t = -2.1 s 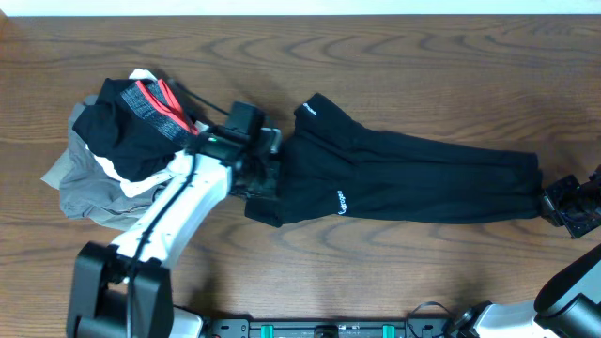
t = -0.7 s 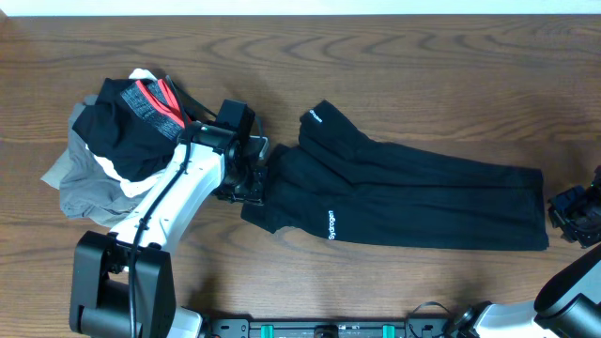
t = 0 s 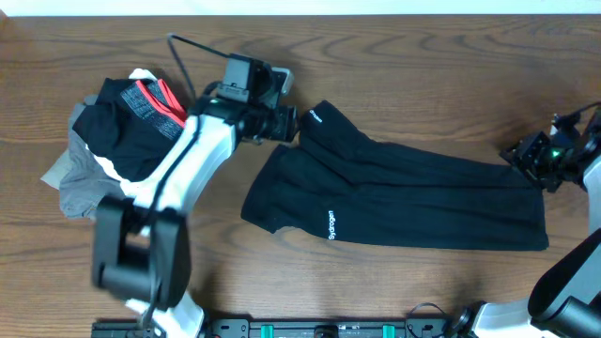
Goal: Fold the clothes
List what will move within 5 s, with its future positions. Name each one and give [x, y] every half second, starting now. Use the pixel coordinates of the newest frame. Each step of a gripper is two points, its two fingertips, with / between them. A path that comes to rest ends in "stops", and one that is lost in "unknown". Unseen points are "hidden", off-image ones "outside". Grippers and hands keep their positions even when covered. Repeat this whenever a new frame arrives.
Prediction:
robot's left gripper: [283, 119]/[302, 123] [295, 107]/[315, 108] [306, 116]/[319, 117] [312, 110]/[312, 110] [304, 109]/[305, 109] [303, 113]/[304, 113] [303, 113]/[304, 113] [303, 113]/[304, 113] [290, 134]/[291, 134] [270, 168]/[285, 171] [272, 163]/[298, 169]
robot's right gripper: [500, 152]/[512, 165] [499, 162]/[510, 174] [502, 163]/[513, 174] [502, 164]/[512, 174] [527, 173]/[544, 192] [522, 168]/[534, 184] [524, 172]/[526, 174] [531, 164]/[531, 164] [536, 172]/[536, 172] [549, 189]/[551, 193] [536, 177]/[550, 197]

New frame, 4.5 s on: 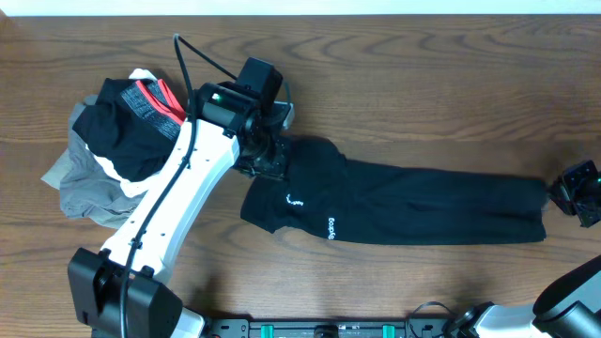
robot's left gripper: [268, 168]/[285, 171] [273, 164]/[299, 171] [283, 177]/[283, 177] [265, 169]/[284, 171] [267, 144]/[294, 148] [243, 124]/[278, 131] [225, 125]/[261, 131] [223, 125]/[260, 130] [248, 154]/[284, 157] [287, 190]/[318, 188] [323, 200]/[338, 202]
robot's right gripper: [548, 189]/[551, 194] [535, 177]/[549, 197] [525, 195]/[543, 215] [516, 206]/[541, 224] [530, 215]/[531, 216] [533, 163]/[533, 163] [422, 173]/[422, 173] [380, 201]/[393, 199] [429, 169]/[447, 175] [460, 172]/[478, 182] [461, 172]/[478, 182]

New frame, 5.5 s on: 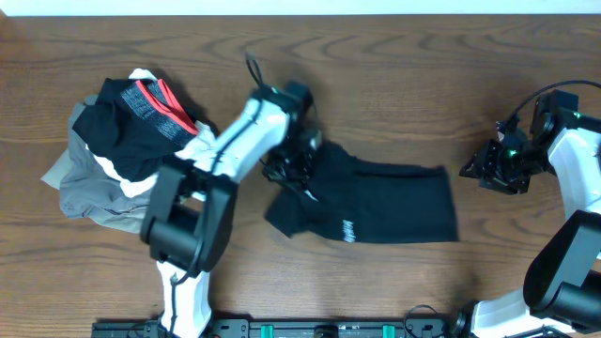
black shirt with white logos: [362, 198] [341, 184] [365, 194] [367, 194] [364, 195] [364, 196] [364, 196] [367, 197] [384, 199] [378, 201] [374, 206]
robot's left gripper: [302, 189]/[304, 189] [336, 165]/[336, 166] [372, 208]/[392, 223] [355, 176]/[362, 180] [347, 214]/[348, 215] [391, 237]/[392, 238] [302, 144]/[315, 148] [302, 158]/[319, 163] [307, 154]/[336, 164] [336, 161]/[365, 176] [354, 173]/[372, 184]
robot's right gripper: [461, 173]/[477, 182] [461, 172]/[477, 182] [460, 173]/[477, 182] [460, 173]/[477, 183] [459, 172]/[476, 182] [458, 172]/[475, 181] [385, 164]/[408, 163] [402, 181]/[402, 181] [421, 185]/[424, 185] [403, 199]/[432, 204] [414, 184]/[451, 189]

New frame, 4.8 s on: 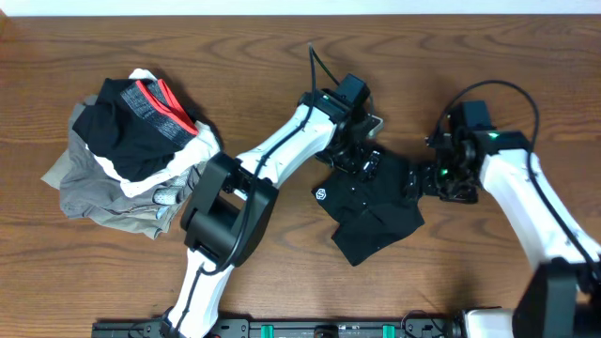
black shirt with white logos: [371, 202] [378, 212] [270, 108] [143, 102] [134, 108] stops
robot's left gripper: [345, 163]/[374, 179] [366, 189]/[367, 190] [264, 88]/[266, 88] [107, 101]/[109, 99] [66, 144]/[93, 114] [145, 109]/[186, 112] [162, 169]/[222, 189] stops
robot's right gripper: [403, 190]/[442, 194] [420, 183]/[455, 189] [421, 184]/[455, 189] [421, 183]/[454, 190] [422, 187]/[454, 194] [423, 152]/[462, 158] [445, 149]/[499, 148] [441, 172]/[494, 171] [453, 195]/[511, 189] [434, 209]/[484, 206] [423, 212]/[467, 210]

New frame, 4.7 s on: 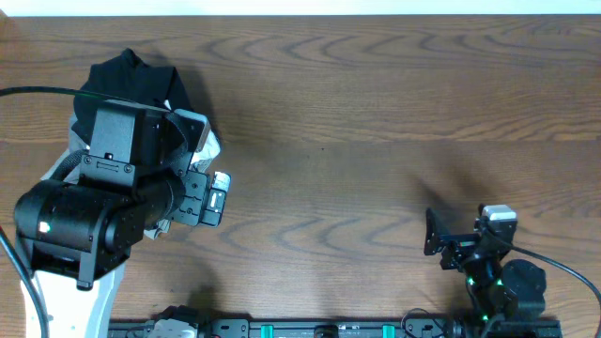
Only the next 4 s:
robot's left gripper: [162, 169]/[221, 187] [162, 169]/[221, 187] [162, 169]/[221, 187] [153, 158]/[214, 174] [117, 166]/[184, 170] [143, 182]/[201, 186] [157, 178]/[211, 183] [168, 186]/[218, 191] [168, 188]/[218, 192]

